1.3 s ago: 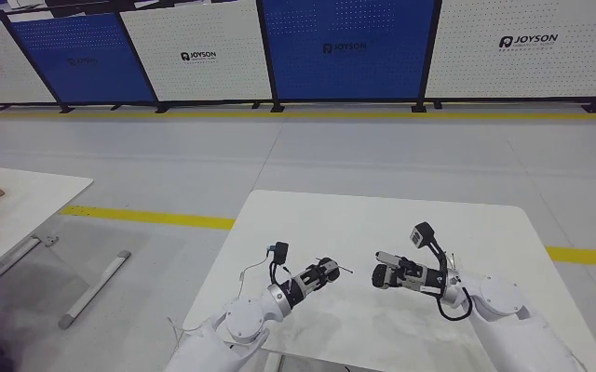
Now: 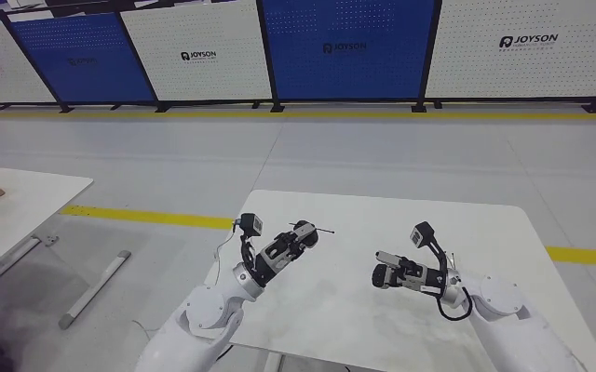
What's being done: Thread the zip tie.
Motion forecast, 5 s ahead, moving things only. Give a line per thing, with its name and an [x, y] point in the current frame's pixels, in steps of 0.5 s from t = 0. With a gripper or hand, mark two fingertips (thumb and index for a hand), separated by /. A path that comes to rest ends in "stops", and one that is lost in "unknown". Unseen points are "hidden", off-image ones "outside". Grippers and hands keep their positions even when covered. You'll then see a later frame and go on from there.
black zip tie: [311, 228] [314, 231] [318, 234] [320, 239] [319, 248] [319, 257] [319, 257] [308, 228] [301, 210] [301, 210] [309, 234]
hand on the left: [312, 226]/[310, 229] [315, 230]/[313, 232] [319, 233]/[317, 236] [321, 238]/[319, 241] [321, 247]/[318, 249] [320, 256]/[318, 258] [321, 256]/[318, 258] [309, 226]/[307, 229] [301, 209]/[299, 212] [301, 208]/[300, 211] [311, 232]/[309, 235]
robot's left gripper: [314, 224]/[314, 223] [318, 221]/[318, 221] [311, 213]/[311, 213] [326, 242]/[326, 242] [331, 258]/[331, 258] [325, 257]/[325, 257] [322, 255]/[322, 255] [311, 220]/[311, 220] [306, 213]/[306, 213] [300, 200]/[299, 200] [316, 234]/[316, 234]

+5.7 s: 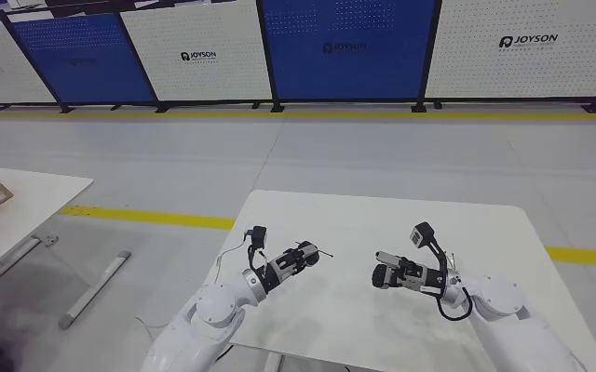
black zip tie: [314, 249] [311, 259] [311, 259] [311, 259] [310, 257] [304, 226] [302, 220] [306, 226] [310, 238] [312, 244] [302, 234]
hand on the left: [316, 247]/[313, 250] [312, 259]/[309, 260] [312, 259]/[309, 260] [312, 259]/[309, 260] [312, 256]/[309, 258] [305, 224]/[304, 227] [303, 218]/[301, 221] [307, 224]/[305, 228] [312, 237]/[309, 240] [314, 243]/[311, 245] [302, 232]/[300, 235]
hand on the right: [377, 255]/[383, 280] [377, 255]/[383, 280] [377, 255]/[383, 280] [378, 254]/[384, 279] [399, 249]/[398, 276] [407, 247]/[404, 275] stops
robot's left gripper: [317, 245]/[317, 245] [313, 256]/[314, 256] [313, 257]/[314, 256] [313, 257]/[314, 256] [313, 257]/[314, 256] [307, 222]/[307, 222] [304, 214]/[304, 214] [310, 226]/[311, 226] [316, 246]/[316, 246] [317, 241]/[317, 241] [303, 228]/[303, 228]
robot's right gripper: [378, 254]/[372, 275] [378, 254]/[372, 275] [378, 254]/[372, 275] [379, 253]/[373, 274] [408, 246]/[393, 268] stops

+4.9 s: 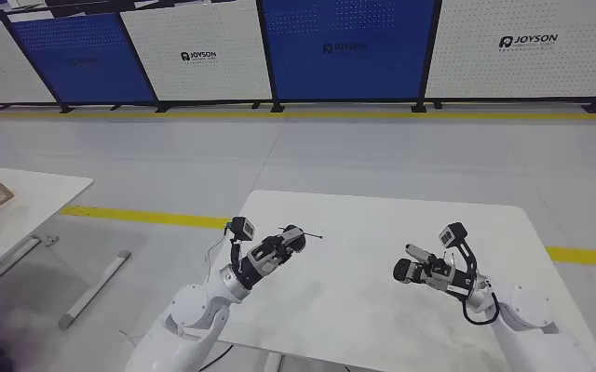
black zip tie: [301, 232] [306, 239] [306, 234] [305, 229] [303, 226] [310, 235] [316, 242] [313, 245] [314, 248] [316, 251] [318, 255]
hand on the left: [301, 231]/[299, 234] [307, 237]/[305, 240] [307, 232]/[304, 235] [306, 227]/[303, 231] [304, 225]/[302, 228] [312, 234]/[310, 237] [318, 240]/[315, 243] [315, 244]/[313, 246] [316, 247]/[313, 250] [318, 251]/[314, 253] [319, 254]/[316, 256]
robot's left gripper: [303, 228]/[303, 228] [310, 235]/[310, 235] [317, 244]/[317, 244] [316, 236]/[316, 236] [305, 222]/[305, 222] [317, 237]/[317, 237] [319, 237]/[319, 237] [316, 242]/[317, 242] [318, 244]/[319, 244] [320, 251]/[320, 251] [320, 251]/[321, 251]

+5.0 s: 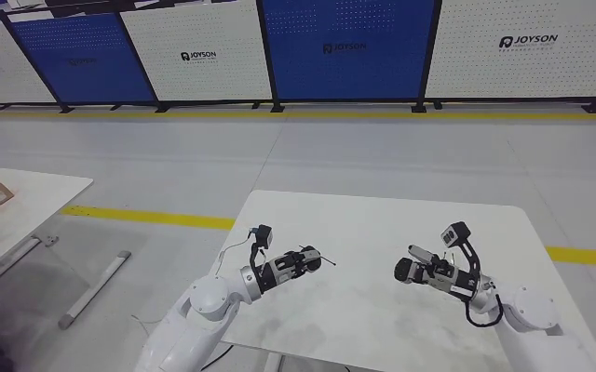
hand on the right: [410, 248]/[405, 276] [421, 250]/[437, 277] [421, 244]/[446, 272] [425, 242]/[455, 268] [425, 244]/[460, 264] [413, 250]/[448, 268] [416, 246]/[454, 267] [418, 250]/[459, 271] [419, 253]/[463, 273] [423, 253]/[464, 272] [430, 257]/[458, 272]
robot's right gripper: [411, 247]/[395, 268] [414, 251]/[429, 270] [415, 247]/[428, 266] [426, 244]/[462, 260] [424, 243]/[461, 257] [412, 249]/[447, 260] [415, 245]/[455, 261] [413, 250]/[452, 264] [423, 250]/[468, 267] [418, 256]/[462, 267] [416, 255]/[461, 267]

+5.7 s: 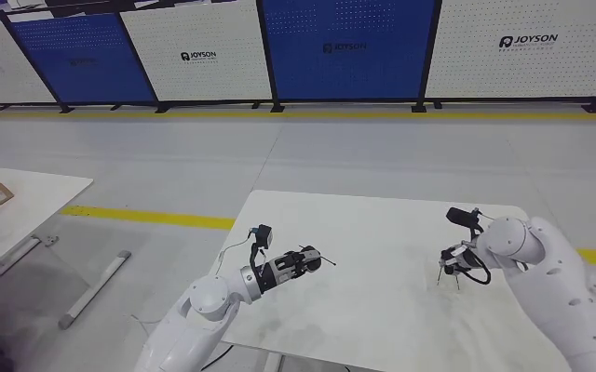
black zip tie: [441, 268] [441, 268] [441, 268] [441, 268] [442, 268] [442, 265] [442, 260] [442, 257] [444, 251] [447, 243] [447, 243]
hand on the right: [441, 262]/[449, 272] [435, 263]/[453, 275] [435, 264]/[452, 275] [435, 265]/[450, 275] [439, 261]/[445, 273] [439, 259]/[444, 271] [441, 256]/[445, 264] [442, 255]/[445, 260] [444, 250]/[447, 254] [447, 242]/[450, 245] [447, 242]/[450, 245]
robot's right gripper: [436, 263]/[445, 266] [431, 263]/[452, 270] [431, 264]/[450, 270] [431, 265]/[448, 271] [436, 268]/[443, 270] [439, 267]/[439, 267] [437, 257]/[438, 257] [440, 257]/[441, 258] [445, 238]/[446, 238] stops

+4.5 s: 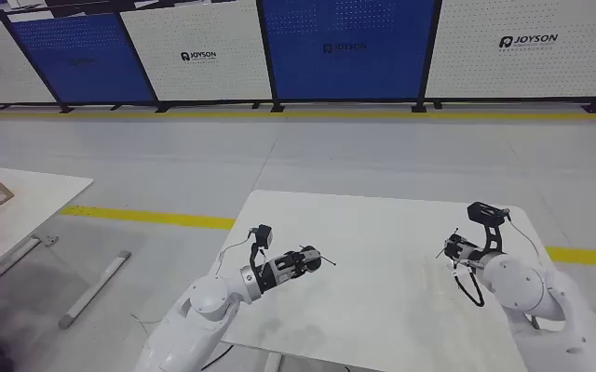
black zip tie: [318, 255] [318, 255] [320, 254] [332, 261] [332, 261] [332, 261] [332, 261] [332, 261] [337, 263] [351, 268] [346, 261]
black zip tie: [447, 243] [447, 243] [447, 243] [446, 245] [437, 253] [418, 265] [402, 274] [406, 266] [410, 257] stops
hand on the left: [319, 254]/[316, 256] [319, 254]/[316, 256] [321, 253]/[319, 255] [333, 260]/[330, 262] [333, 260]/[330, 262] [333, 260]/[330, 262] [333, 260]/[330, 262] [333, 260]/[330, 262] [339, 263]/[336, 264] [354, 268]/[350, 268] [347, 260]/[344, 261]
hand on the right: [447, 242]/[450, 245] [447, 242]/[450, 245] [447, 242]/[450, 245] [445, 244]/[448, 247] [436, 252]/[440, 254] [416, 264]/[420, 266] [400, 272]/[404, 275] [404, 264]/[408, 267] [408, 255]/[412, 258] stops
robot's left gripper: [320, 251]/[321, 251] [320, 251]/[321, 251] [323, 251]/[323, 251] [335, 259]/[335, 259] [335, 259]/[335, 259] [335, 259]/[335, 259] [335, 259]/[335, 259] [335, 259]/[335, 259] [337, 259]/[337, 258] [356, 265]/[356, 265] [346, 257]/[346, 257]
robot's right gripper: [444, 242]/[445, 242] [444, 242]/[445, 242] [444, 242]/[445, 242] [443, 241]/[443, 242] [425, 256]/[425, 257] [419, 262]/[420, 262] [398, 272]/[398, 272] [408, 254]/[408, 254] stops

